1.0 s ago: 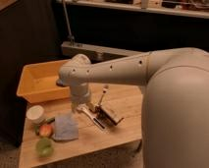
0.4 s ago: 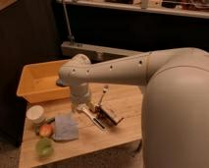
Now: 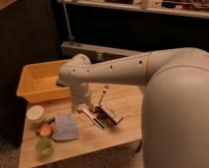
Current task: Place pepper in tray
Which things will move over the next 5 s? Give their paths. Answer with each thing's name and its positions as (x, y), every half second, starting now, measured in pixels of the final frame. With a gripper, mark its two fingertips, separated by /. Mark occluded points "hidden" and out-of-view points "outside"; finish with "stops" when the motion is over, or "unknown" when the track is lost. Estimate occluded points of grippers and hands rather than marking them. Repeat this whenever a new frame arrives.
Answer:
robot's right gripper: (73, 110)/(94, 108) (73, 110)/(94, 108) (73, 110)/(94, 108) (73, 110)/(94, 108) (72, 108)/(92, 104) (62, 104)/(79, 92) (57, 104)/(68, 88) (61, 108)/(66, 89) (67, 109)/(64, 89) (62, 109)/(56, 91) (57, 114)/(47, 99)

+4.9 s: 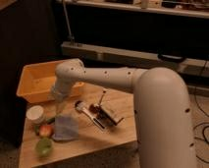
green chili pepper: (45, 124) (45, 124) (45, 124) (44, 124) (44, 125) (44, 123) (45, 121) (46, 116) (49, 99) (51, 82) (51, 71)
robot's right gripper: (57, 113)/(48, 98) (56, 118)/(45, 105) (51, 123)/(42, 109) (50, 126)/(42, 112) (49, 126)/(41, 112) (47, 125)/(42, 115) (46, 120)/(45, 119) (48, 113)/(47, 112) (51, 97)/(50, 96) (54, 77)/(54, 76) (54, 74)/(54, 64)

